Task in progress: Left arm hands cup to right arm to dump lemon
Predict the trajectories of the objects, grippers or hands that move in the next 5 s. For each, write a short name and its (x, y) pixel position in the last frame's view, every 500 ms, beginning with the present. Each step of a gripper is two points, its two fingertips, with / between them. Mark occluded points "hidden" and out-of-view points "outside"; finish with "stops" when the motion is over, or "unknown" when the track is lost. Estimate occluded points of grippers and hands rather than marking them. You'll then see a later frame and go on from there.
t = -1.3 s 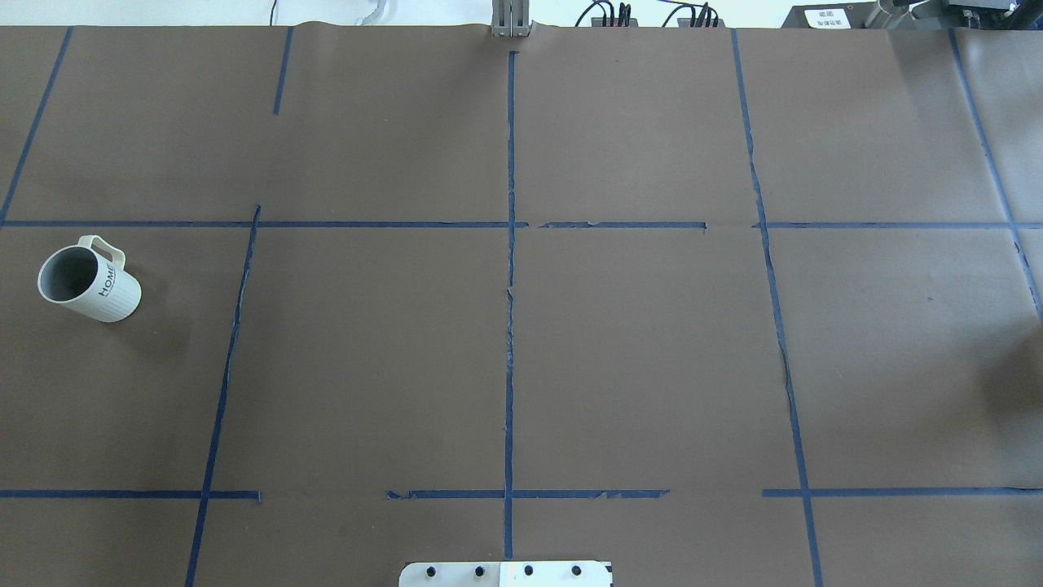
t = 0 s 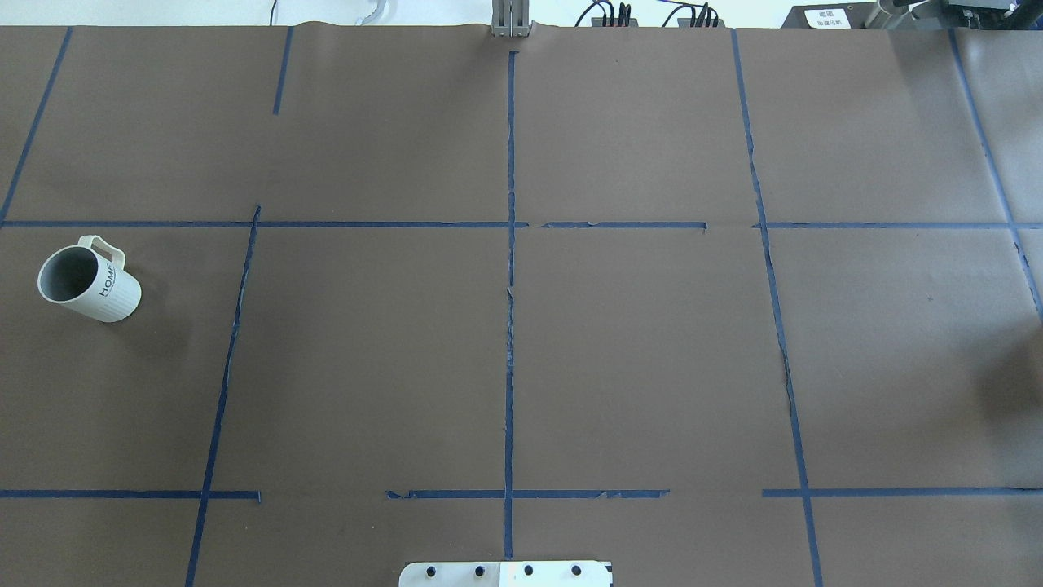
white mug: (90, 282) (90, 282) (90, 282) (90, 282) (90, 282) (92, 284) (80, 267) (103, 221) (206, 207) (337, 209) (407, 200)
robot's left gripper: outside outside outside outside/(42, 262) (13, 275)/(62, 277) (46, 288)/(73, 288) (44, 273)/(46, 273) (49, 230)/(52, 230) (179, 210)/(182, 209) (299, 225)/(302, 224) (371, 221)/(374, 219)
robot's right gripper: outside outside outside outside outside outside outside outside outside (888, 184)/(921, 132) (657, 207)/(699, 152)

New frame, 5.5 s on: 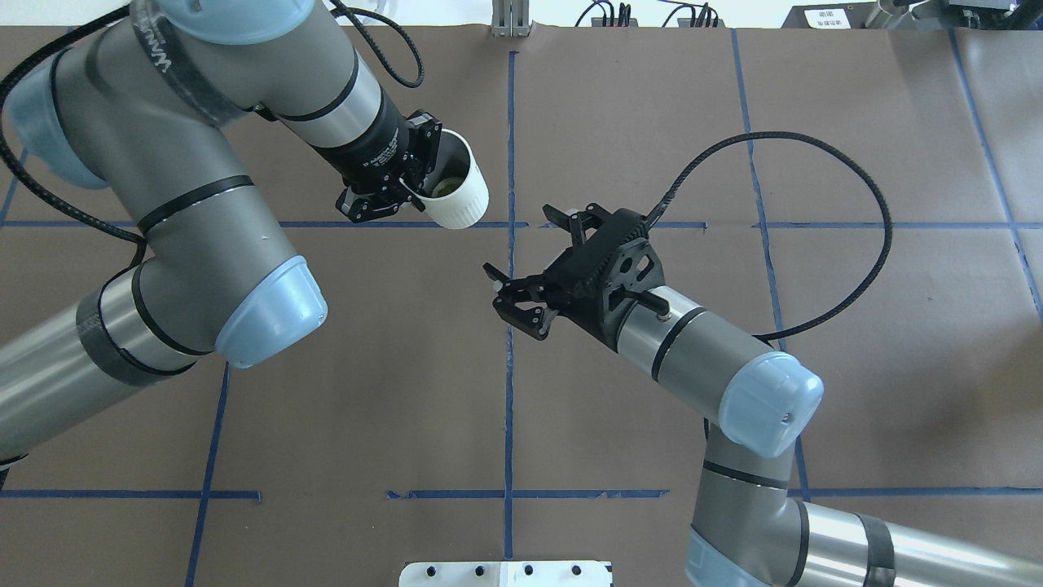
white mug: (450, 179) (472, 191) (482, 203) (485, 213) (488, 223) (489, 229) (488, 234) (487, 240) (521, 222) (569, 193) (675, 148)
yellow lemon: (451, 191) (470, 201) (480, 212) (484, 223) (485, 233) (488, 241) (491, 248) (494, 255) (526, 239) (569, 212) hidden
robot's left gripper: (419, 205)/(421, 203) (442, 216)/(444, 213) (451, 228)/(453, 226) (453, 240)/(456, 237) (453, 250)/(455, 247) (460, 263)/(463, 260) (461, 275)/(467, 268) (355, 292)/(418, 250) (261, 290)/(337, 266) (179, 284)/(256, 286) (159, 294)/(236, 296)
robot's right gripper: (491, 265)/(545, 211) (468, 273)/(522, 217) (466, 272)/(520, 215) (466, 271)/(520, 214) (466, 269)/(521, 212) (467, 269)/(521, 212) (463, 266)/(515, 213) (461, 272)/(511, 220) (468, 269)/(522, 227) (515, 234)/(571, 207) (618, 169)/(673, 147)

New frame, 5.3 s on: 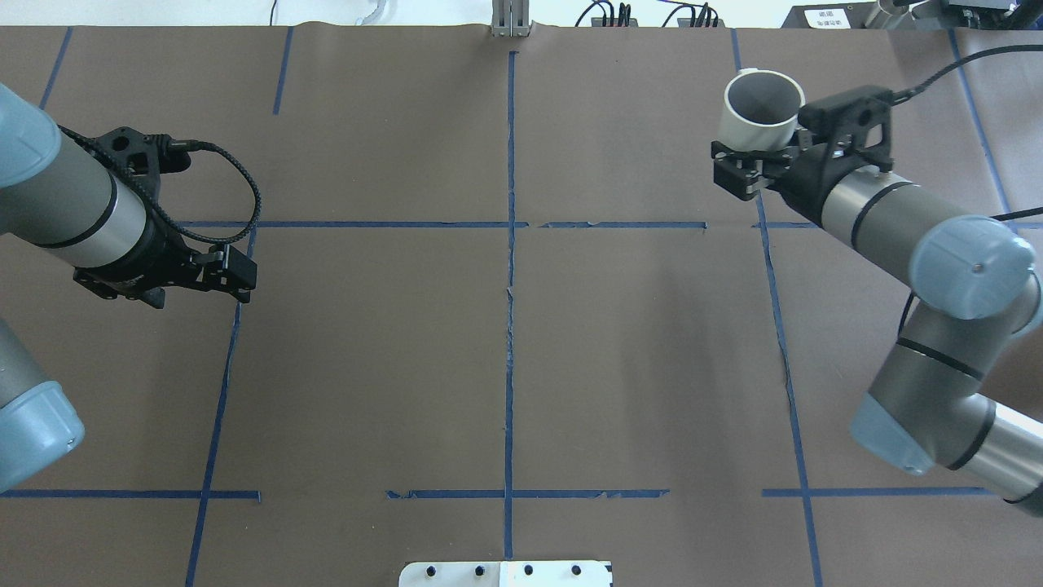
white mug: (759, 114) (929, 129) (1014, 160) hidden hidden hidden hidden hidden hidden hidden hidden
robot's left gripper: (167, 301)/(245, 296) (189, 311)/(266, 305) (200, 309)/(277, 304) (206, 306)/(283, 301) stops
robot's right gripper: (719, 148)/(775, 130) (868, 161)/(926, 149) (991, 208)/(1041, 195) outside outside outside outside outside outside outside outside

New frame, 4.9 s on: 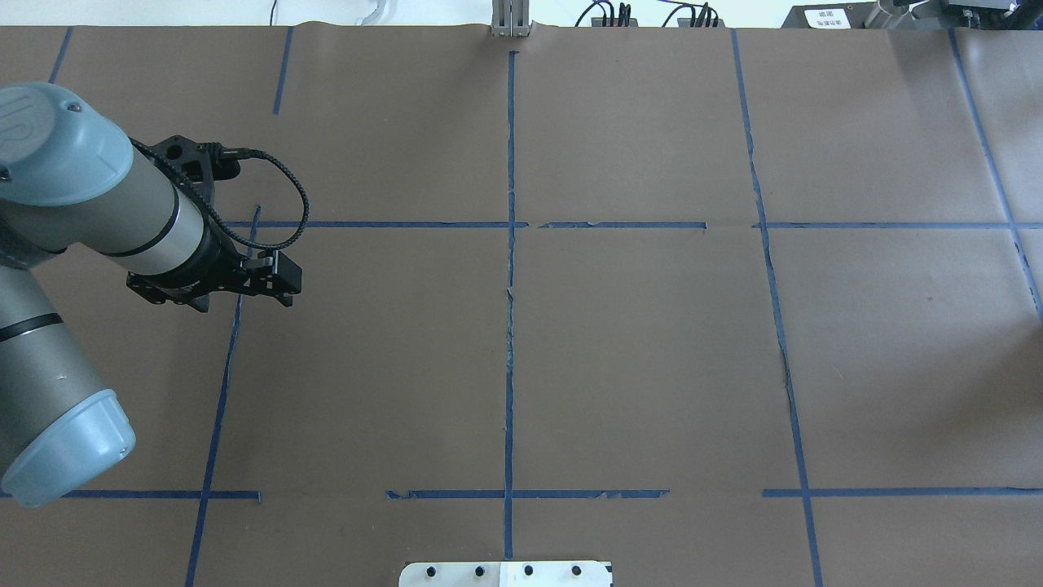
white mug: hidden hidden hidden hidden hidden hidden (997, 108) (789, 125) (606, 148) (521, 174) (485, 194)
robot's left gripper: (210, 304)/(287, 299) (210, 304)/(287, 299) (210, 304)/(286, 299) (209, 305)/(286, 300) (213, 305)/(289, 300) (242, 285)/(317, 282) (278, 256)/(352, 254) (303, 246)/(374, 245) (317, 240)/(391, 228) (364, 222)/(418, 201) (385, 196)/(431, 175)
robot's right gripper: outside outside outside outside outside outside (974, 136)/(1015, 126) (723, 154)/(768, 123) (562, 167)/(610, 137) (487, 194)/(538, 165) (459, 222)/(511, 192)

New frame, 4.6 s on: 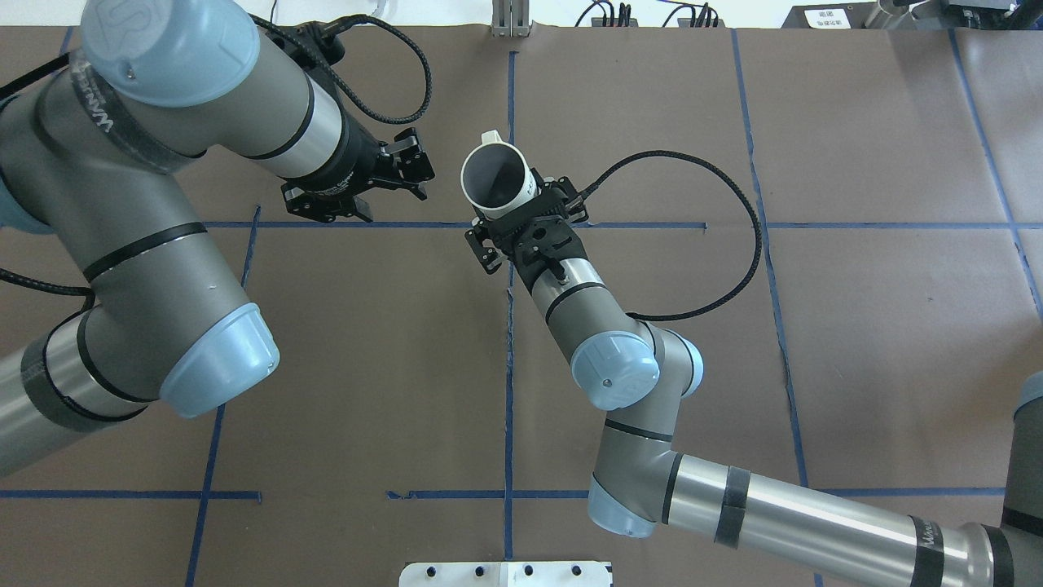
white mug: (499, 181) (480, 198) (466, 210) (464, 209) (464, 209) (464, 208) (464, 206) (445, 180) (405, 128) (335, 127) (246, 181)
robot's left gripper: (371, 214)/(420, 193) (389, 194)/(434, 173) (394, 199)/(439, 179) (401, 208)/(444, 189) (410, 219)/(451, 202) (432, 221)/(439, 218) (432, 220)/(435, 218) (412, 194)/(416, 193) (372, 135)/(374, 134) (300, 132)/(303, 131) (209, 182)/(213, 182)
robot's right gripper: (478, 203)/(529, 174) (455, 227)/(506, 197) (445, 232)/(497, 201) (442, 231)/(495, 200) (442, 230)/(494, 199) (439, 229)/(493, 199) (439, 233)/(497, 200) (441, 234)/(499, 200) (440, 240)/(499, 207) (441, 234)/(502, 201) (472, 176)/(533, 145)

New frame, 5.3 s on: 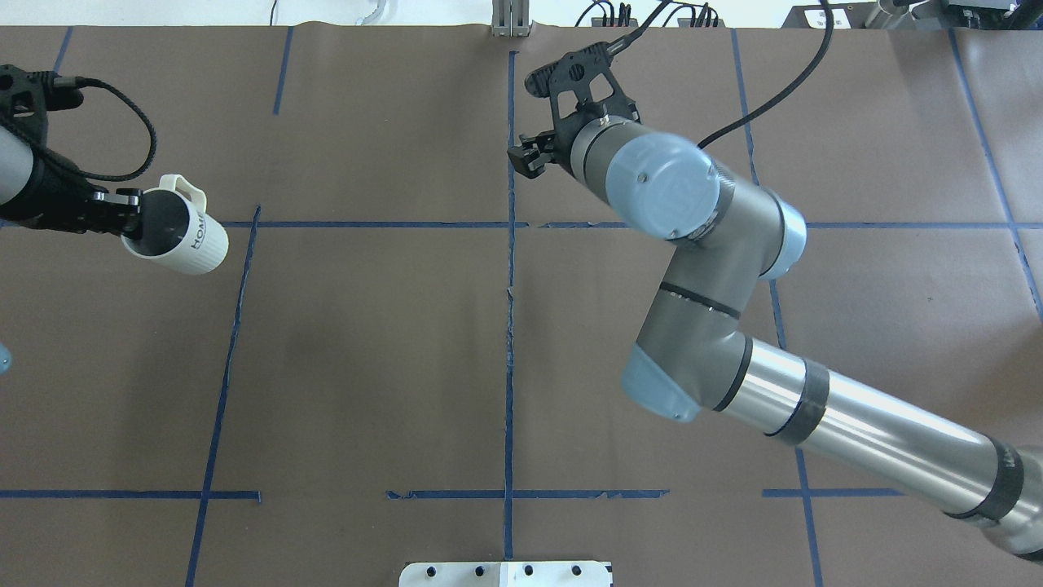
white mug: (176, 228) (118, 279) (106, 301) (87, 303) (65, 302) stops
robot's left gripper: (135, 231)/(138, 231) (71, 281)/(75, 281) (68, 300)/(72, 300) (41, 299)/(44, 299) outside/(13, 279) outside outside outside outside stops
robot's right gripper: (526, 141)/(586, 112) (628, 106)/(690, 82) (729, 60)/(788, 37) (790, 57)/(844, 33) (836, 70)/(887, 44) (930, 90)/(980, 64) (1024, 162)/outside outside outside stops

